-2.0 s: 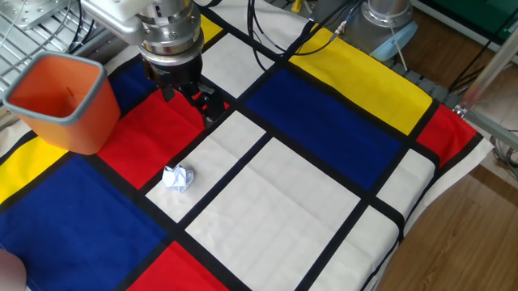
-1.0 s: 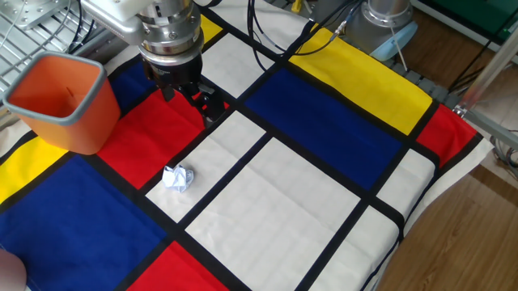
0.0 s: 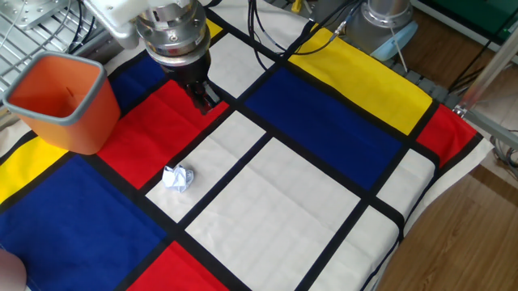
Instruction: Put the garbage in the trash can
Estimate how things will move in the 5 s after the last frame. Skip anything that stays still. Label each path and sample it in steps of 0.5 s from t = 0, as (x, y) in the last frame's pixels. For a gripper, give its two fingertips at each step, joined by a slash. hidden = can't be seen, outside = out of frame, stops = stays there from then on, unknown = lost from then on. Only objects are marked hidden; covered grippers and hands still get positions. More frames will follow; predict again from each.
black robot gripper: (199, 110)/(205, 114) (200, 120)/(205, 122) (198, 147)/(203, 149) (198, 158)/(203, 160) (199, 161)/(203, 163) (204, 160)/(209, 162) (206, 161)/(210, 162) (199, 168)/(204, 169) (196, 182)/(201, 184) (195, 189)/(200, 191) (193, 187)/(198, 190)

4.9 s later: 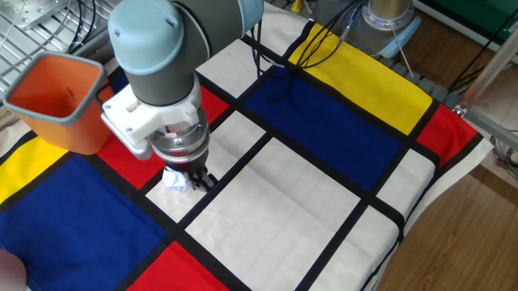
black robot gripper: (194, 188)/(199, 191) (187, 184)/(192, 186) (185, 181)/(189, 184) (184, 180)/(189, 182) (184, 179)/(189, 181) (184, 178)/(189, 180) (186, 177)/(191, 180) (191, 178)/(196, 181) (192, 179)/(197, 182) (190, 178)/(195, 180) (184, 172)/(189, 174)

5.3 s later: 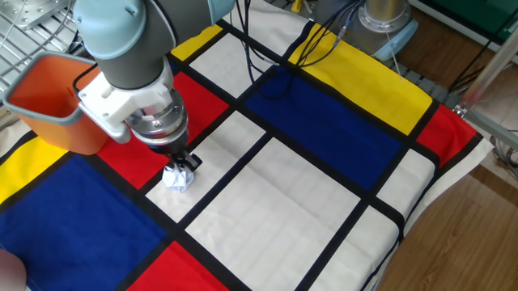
black robot gripper: (180, 168)/(185, 171) (174, 164)/(179, 167) (164, 158)/(169, 162) (165, 159)/(170, 162) (164, 156)/(169, 158) (165, 154)/(170, 156) (174, 161)/(179, 163) (183, 164)/(188, 167) (183, 156)/(195, 163) (167, 145)/(199, 166) (161, 151)/(195, 175)

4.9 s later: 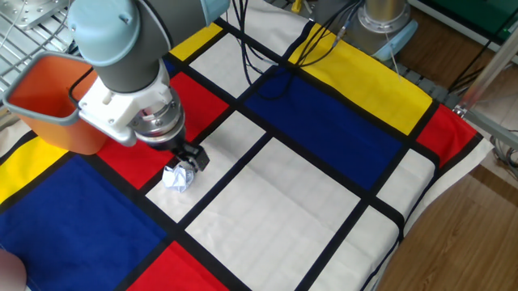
crumpled white paper ball: (178, 178) (178, 178) (178, 178) (176, 178) (172, 177) (166, 176) (160, 172) (153, 160) (145, 144) (144, 135) (138, 129)
black robot gripper: (162, 149)/(196, 172) (158, 160)/(190, 183) (157, 163)/(188, 187) (159, 166)/(185, 186) (163, 171)/(182, 185) (165, 174)/(173, 181) (160, 169)/(167, 176) (153, 157)/(160, 164) (145, 141)/(153, 147) (144, 132)/(151, 137) (138, 126)/(146, 132)

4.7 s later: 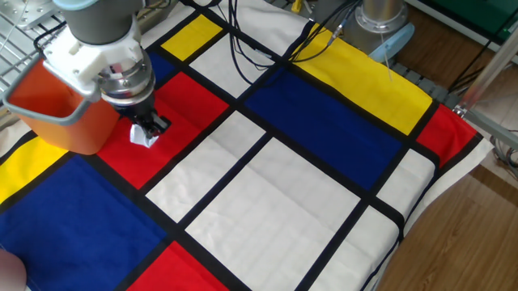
crumpled white paper ball: (144, 135) (135, 125) (125, 116) (116, 106) (108, 93) (105, 90) (96, 88) (97, 86) (98, 84) (101, 83) (105, 85)
black robot gripper: (144, 132)/(151, 137) (134, 122)/(142, 128) (125, 112)/(132, 119) (115, 103)/(122, 109) (108, 90)/(116, 96) (105, 87)/(112, 93) (96, 86)/(103, 92) (97, 84)/(104, 90) (99, 82)/(106, 88) (101, 81)/(108, 88) (105, 83)/(112, 89)

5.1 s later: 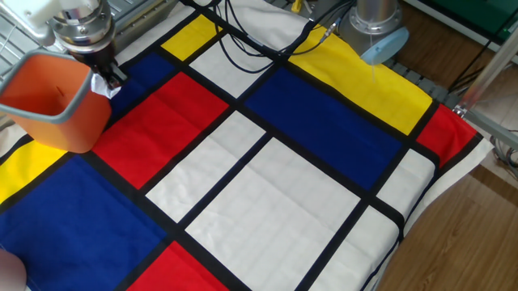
crumpled white paper ball: (105, 86) (107, 89) (109, 95) (105, 102) (106, 98) (95, 76) (86, 66) (79, 61) (78, 59) (71, 56) (61, 62)
black robot gripper: (105, 83)/(113, 90) (107, 87)/(114, 93) (109, 92)/(116, 99) (104, 100)/(111, 106) (105, 95)/(113, 101) (95, 74)/(103, 80) (85, 64)/(93, 70) (78, 59)/(86, 65) (78, 57)/(86, 63) (71, 53)/(79, 60) (61, 60)/(69, 66)

